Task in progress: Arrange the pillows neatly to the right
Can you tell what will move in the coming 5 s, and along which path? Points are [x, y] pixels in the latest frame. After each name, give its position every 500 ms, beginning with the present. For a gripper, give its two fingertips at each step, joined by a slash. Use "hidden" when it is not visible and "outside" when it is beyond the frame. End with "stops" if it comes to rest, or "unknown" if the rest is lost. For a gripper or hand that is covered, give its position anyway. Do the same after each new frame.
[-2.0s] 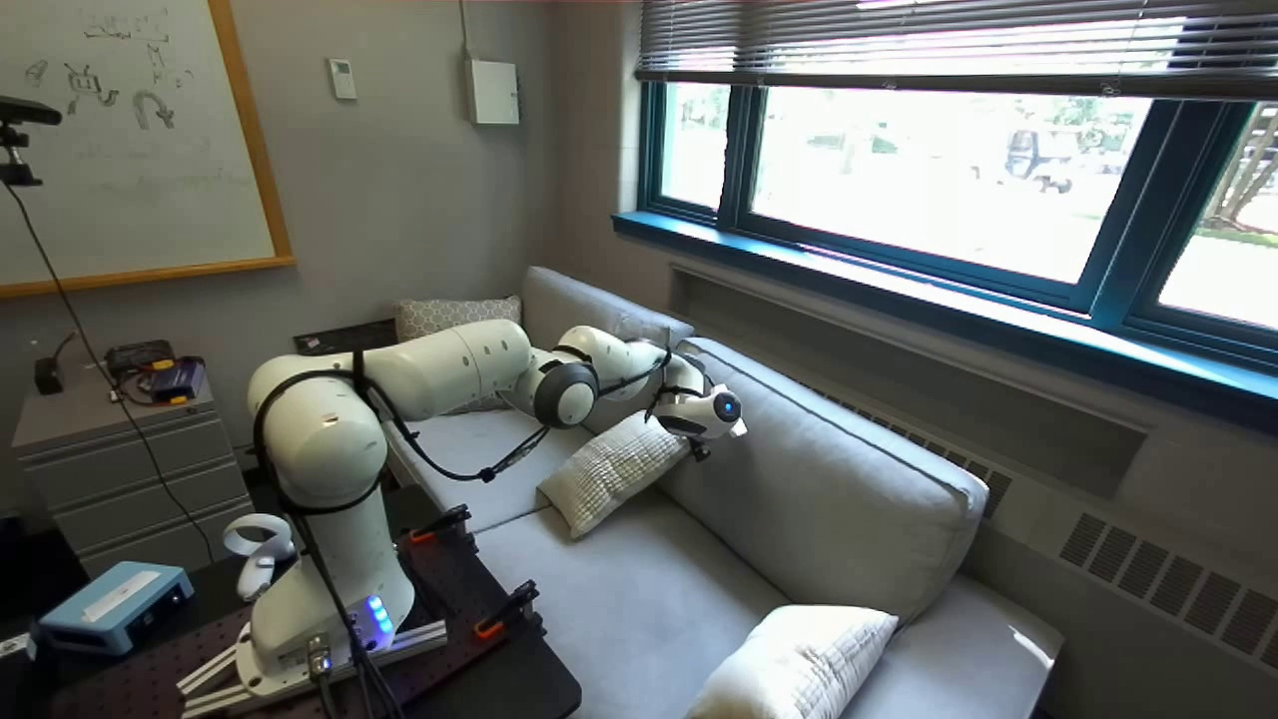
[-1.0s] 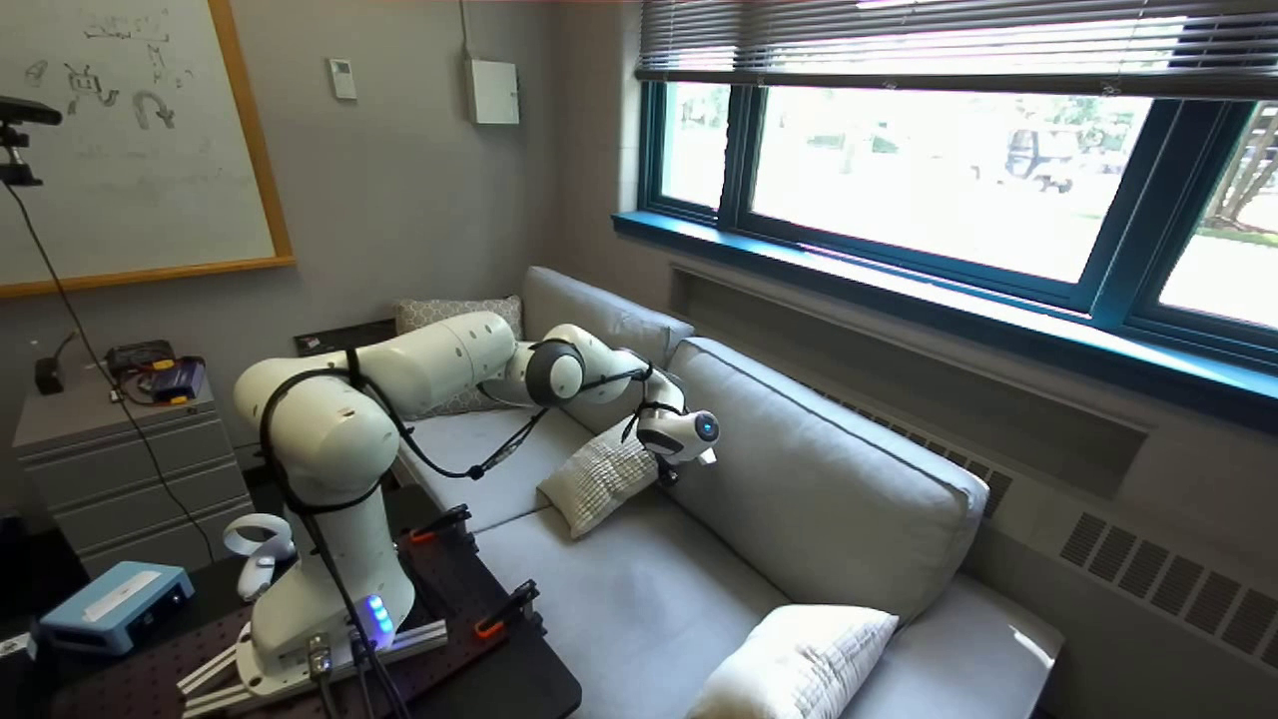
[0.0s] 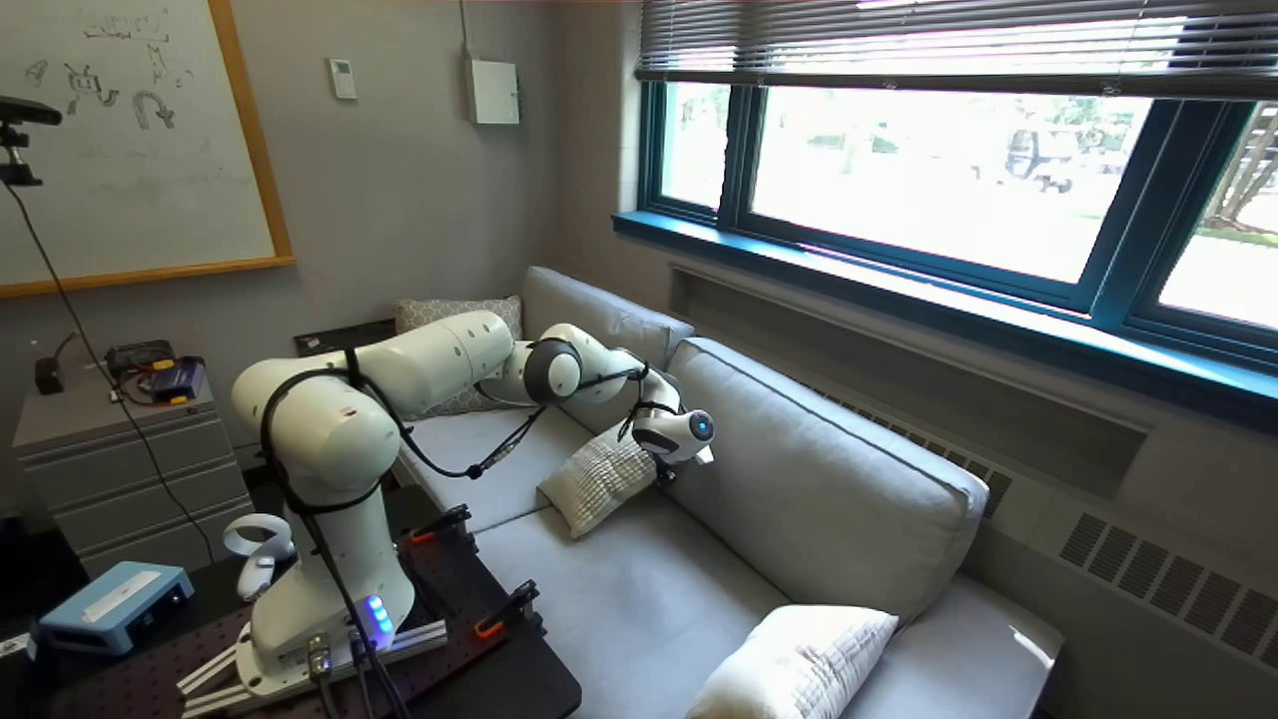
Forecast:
white textured pillow: [613, 471] [613, 471] [613, 471] [613, 471] [613, 467] [610, 459] [600, 448] [589, 450] [578, 469] [562, 492] [567, 519]
gripper: [645, 450]/[655, 479] [640, 449]/[649, 478] [630, 440]/[638, 468] [634, 450]/[639, 465] [636, 456]/[637, 459] [629, 436]/[630, 438] [610, 420]/[611, 421] [601, 410]/[602, 412] [591, 426]/[592, 428] [562, 451]/[563, 454] [556, 483]/[557, 486]

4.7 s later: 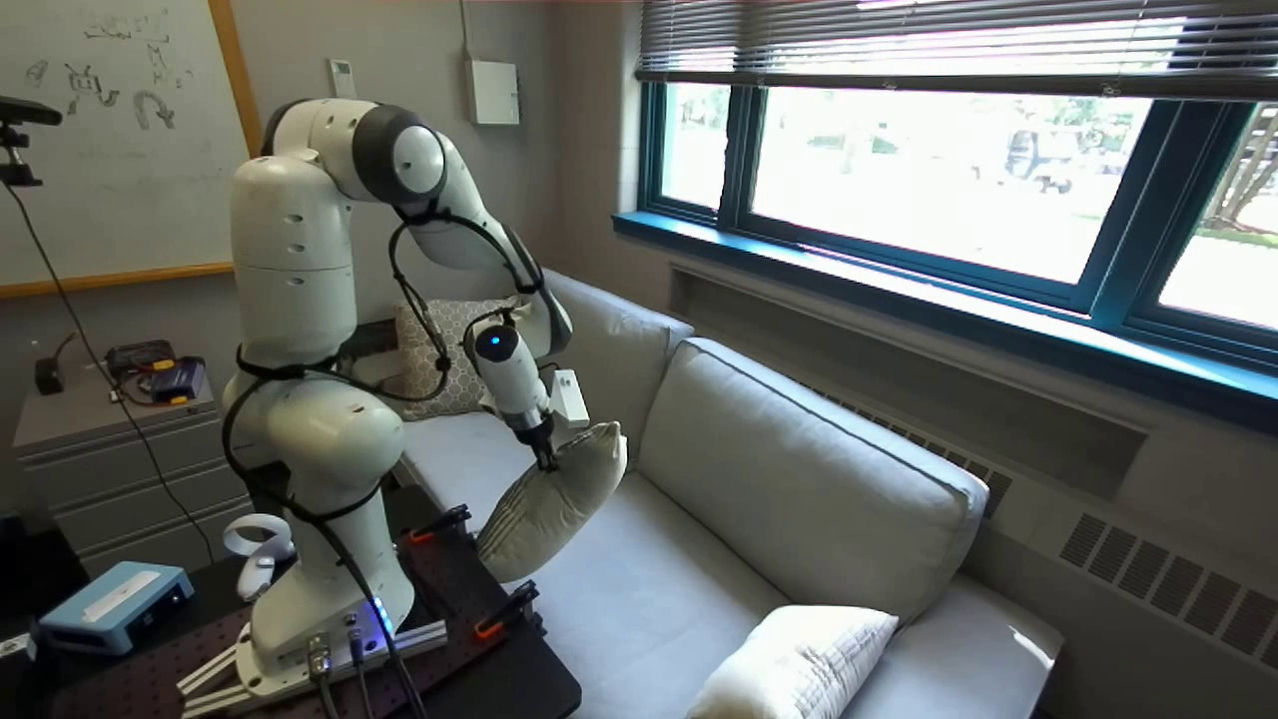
white textured pillow: [553, 505] [579, 531] [642, 528] [704, 525] [716, 557] [729, 588] [729, 597] [720, 581] stops
gripper: [552, 464]/[553, 467] [578, 494]/[579, 496] [650, 496]/[652, 499] [710, 479]/[712, 482] [721, 512]/[722, 515] [715, 539]/[717, 542] [717, 551]/[719, 554] [718, 549]/[720, 552] [727, 521]/[729, 524] [716, 486]/[726, 496] [697, 488]/[719, 512]

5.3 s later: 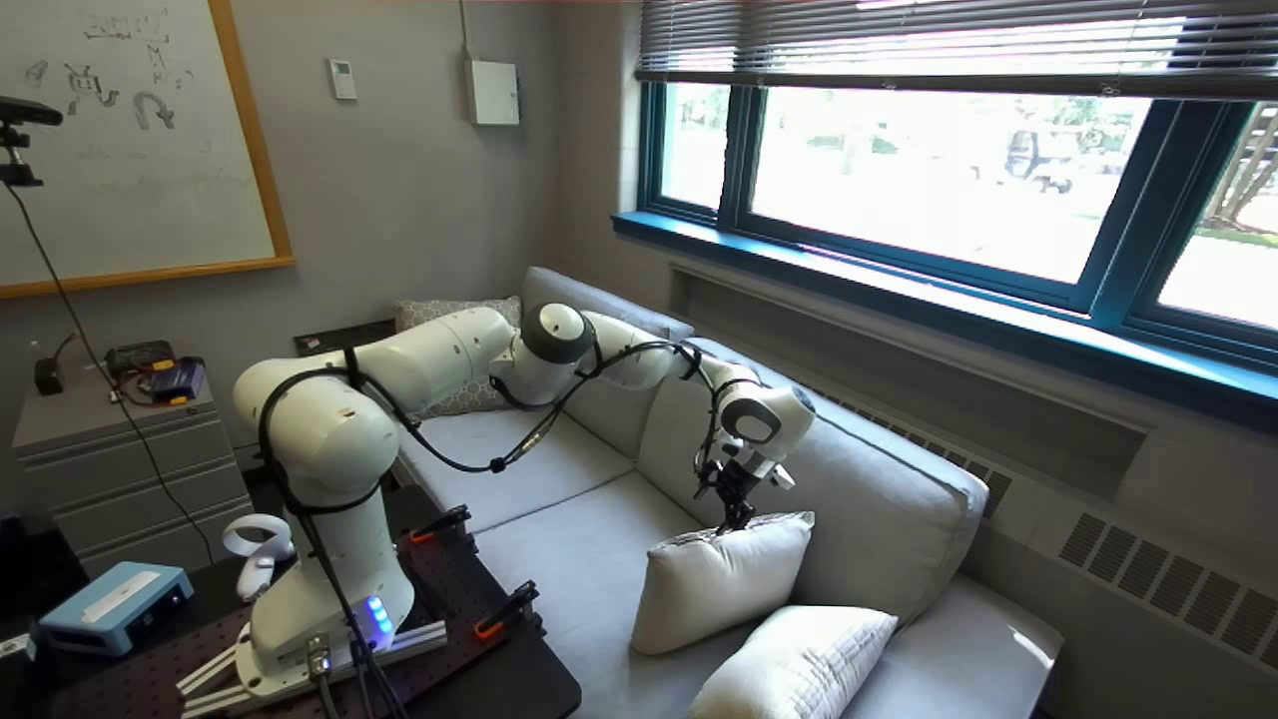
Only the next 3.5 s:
white textured pillow: [721, 579] [721, 579] [721, 579] [721, 583] [721, 586] [722, 590] [731, 603] [731, 598]
gripper: [697, 497]/[718, 529] [704, 542]/[718, 579] [714, 553]/[725, 593] [730, 499]/[742, 536] [710, 516]/[719, 553] [703, 547]/[711, 584] [733, 578]/[740, 617] [762, 602]/[767, 644]

